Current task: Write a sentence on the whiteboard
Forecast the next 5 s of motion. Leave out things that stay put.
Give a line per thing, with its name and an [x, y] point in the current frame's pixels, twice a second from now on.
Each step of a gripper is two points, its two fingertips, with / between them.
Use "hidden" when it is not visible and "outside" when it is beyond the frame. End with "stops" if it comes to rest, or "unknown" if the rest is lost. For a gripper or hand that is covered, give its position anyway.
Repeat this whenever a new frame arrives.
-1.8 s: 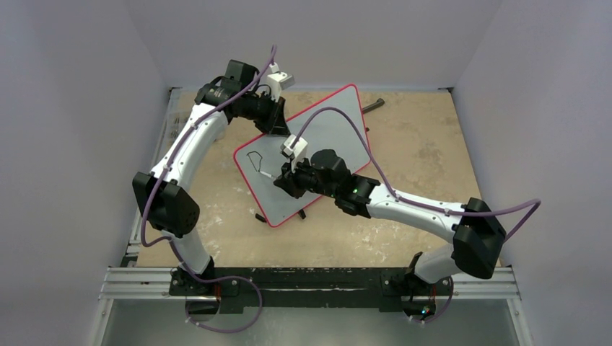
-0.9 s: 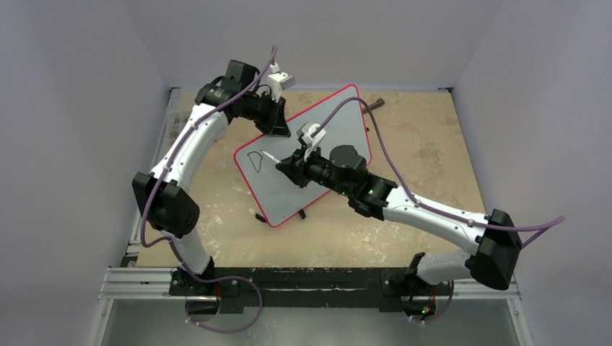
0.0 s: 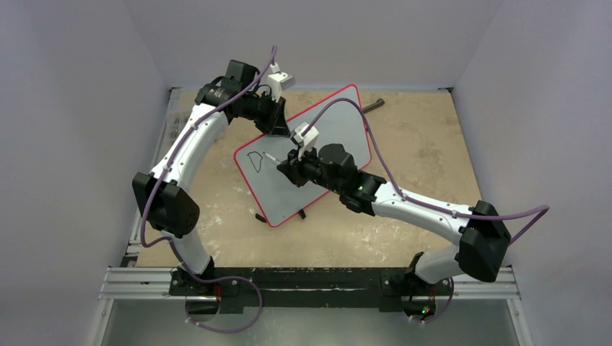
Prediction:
white marker: [277, 161] [281, 173] [280, 171] [278, 168] [277, 163] [281, 160] [293, 161] [306, 163] stops
robot's left gripper: [288, 133]/[289, 134] [288, 133]/[289, 134] [288, 133]/[289, 134] [288, 133]/[289, 134] [288, 133]/[289, 134] [288, 133]/[289, 134] [287, 131]/[288, 132] [282, 130]/[284, 131] [271, 134]/[276, 137] [264, 135]/[274, 142] [257, 127]/[272, 139]
robot's right gripper: [279, 165]/[281, 163] [283, 177]/[285, 175] [283, 177]/[285, 175] [279, 172]/[281, 170] [279, 167]/[281, 165] [280, 166]/[282, 164] [297, 155]/[299, 153] [309, 171]/[311, 169] stops

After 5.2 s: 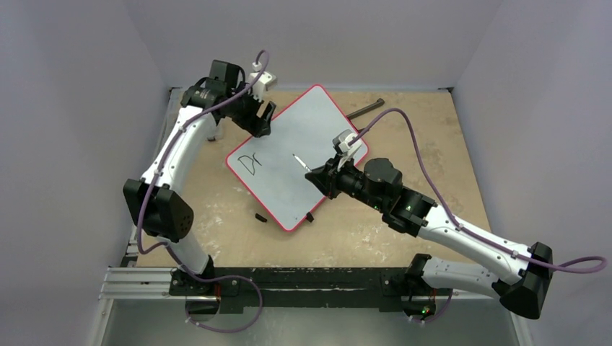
white marker: [305, 166] [299, 161] [292, 167] [289, 171] [287, 173] [283, 167] [280, 161] [279, 160] [279, 159] [279, 157] [298, 148]
robot's left gripper: [253, 118]/[270, 132] [247, 121]/[265, 144] [273, 142]/[280, 168] [277, 149]/[279, 171] [282, 168]/[282, 170] [279, 163]/[280, 165] [275, 157]/[276, 160] [275, 157]/[276, 159] [275, 158]/[276, 160] [273, 153]/[278, 166] [253, 137]/[266, 157]
robot's right gripper: [307, 173]/[309, 171] [300, 167]/[302, 166] [294, 173]/[295, 171] [291, 173]/[292, 171] [287, 174]/[288, 172] [284, 156]/[290, 150] [282, 154]/[286, 150] [278, 158]/[280, 156] [278, 158]/[280, 157] [278, 157]/[279, 156] [304, 139]/[306, 138]

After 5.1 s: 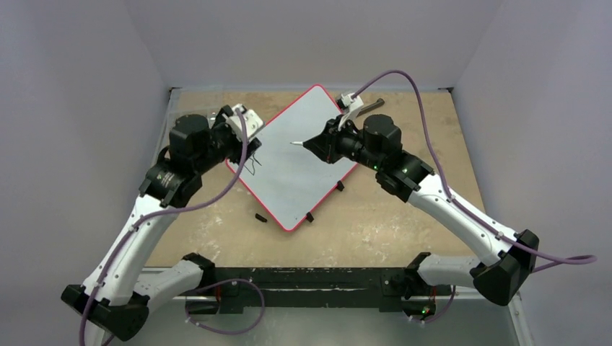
white marker: [305, 144] [307, 157] [306, 162] [306, 162] [305, 165] [300, 168] [292, 168] [285, 163] [284, 162] [283, 160] [282, 157]
robot's left gripper: [241, 122]/[257, 140] [235, 118]/[248, 123] [246, 132]/[254, 131] [252, 137]/[257, 135] [261, 142]/[263, 141] [264, 141]/[265, 141] stops
robot's right gripper: [306, 142]/[308, 141] [308, 155]/[310, 153] [306, 160]/[308, 159] [307, 160]/[308, 159] [306, 161]/[308, 160] [303, 165]/[305, 164] [292, 167]/[293, 165] [285, 162]/[286, 161] [283, 160]/[284, 158] [282, 158]/[284, 157] [283, 154]/[285, 153]

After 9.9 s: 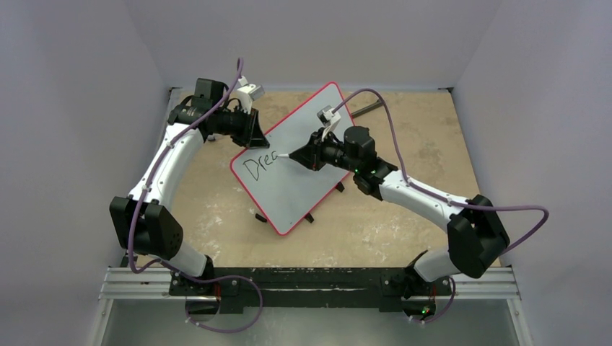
white marker: [291, 156] [290, 149] [292, 153] [294, 156] [299, 152] [303, 150] [301, 152] stops
robot's right gripper: [291, 154]/[293, 152] [291, 147]/[292, 146] [292, 151]/[294, 150] [294, 153]/[296, 152] [300, 150]/[301, 149] [304, 148]/[305, 147] [304, 148]/[306, 147] [300, 152]/[301, 151] [296, 146]/[297, 145] [296, 144]/[297, 143] [299, 150]/[300, 149]

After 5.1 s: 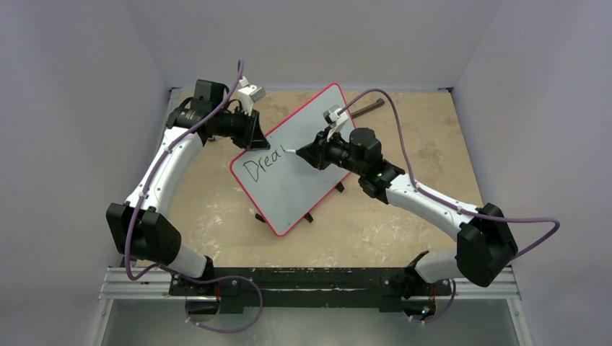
white marker: [298, 152] [297, 148] [297, 144] [299, 149] [298, 145] [300, 145] [303, 148] [307, 148] [309, 140] stops
robot's right gripper: [299, 150]/[300, 149] [297, 143]/[299, 142] [297, 142]/[299, 141] [300, 147]/[301, 146] [299, 142]/[301, 141] [299, 139]/[301, 138] [303, 147]/[305, 146] [308, 145]/[310, 144] [310, 137]/[311, 136] [308, 133]/[310, 132] [305, 136]/[306, 135]

